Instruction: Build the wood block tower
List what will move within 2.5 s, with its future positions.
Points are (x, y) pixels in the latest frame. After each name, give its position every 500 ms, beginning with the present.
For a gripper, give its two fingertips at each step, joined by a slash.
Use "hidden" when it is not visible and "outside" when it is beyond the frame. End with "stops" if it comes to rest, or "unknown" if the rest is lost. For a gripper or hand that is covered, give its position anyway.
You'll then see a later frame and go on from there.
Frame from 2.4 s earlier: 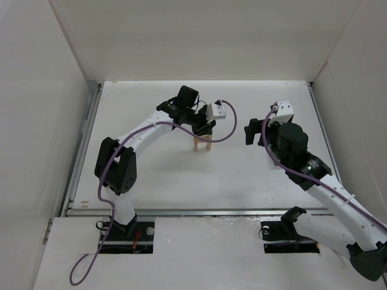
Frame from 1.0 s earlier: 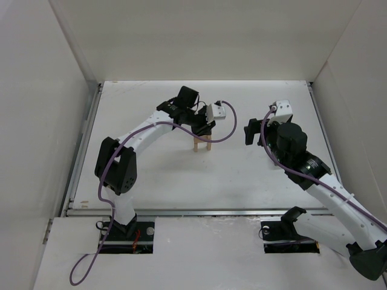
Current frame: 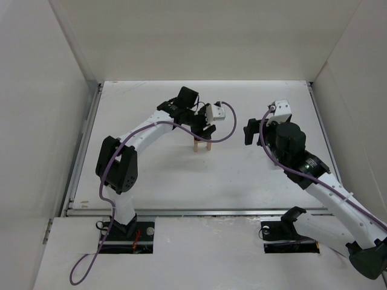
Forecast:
robot's left gripper: (209, 126)/(211, 138) (213, 114)/(215, 131) (188, 90)/(202, 106) (101, 95)/(128, 92) (78, 110)/(104, 102) (80, 110)/(106, 103)
robot's right gripper: (245, 126)/(268, 123) (245, 126)/(268, 123) (256, 120)/(280, 121) (281, 115)/(304, 125) (285, 103)/(307, 117) (284, 105)/(307, 119)

